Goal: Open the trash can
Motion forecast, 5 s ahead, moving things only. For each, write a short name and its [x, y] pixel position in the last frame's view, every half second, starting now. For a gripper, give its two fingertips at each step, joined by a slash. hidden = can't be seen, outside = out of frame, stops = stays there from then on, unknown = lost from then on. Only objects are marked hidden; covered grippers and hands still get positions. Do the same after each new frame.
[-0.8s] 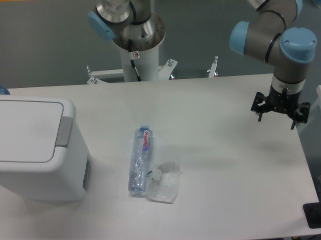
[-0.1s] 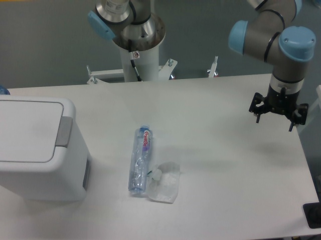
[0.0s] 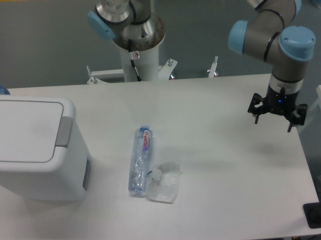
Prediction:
gripper: [288, 130]/[258, 122] [277, 131]/[246, 127] [258, 143]/[227, 141] [209, 145]/[174, 142] [165, 141]/[128, 136] [116, 143]/[78, 133] [104, 143]/[66, 133] [105, 146]/[68, 136] [105, 146]/[68, 136] [145, 146]/[106, 140] [227, 135]/[193, 137]

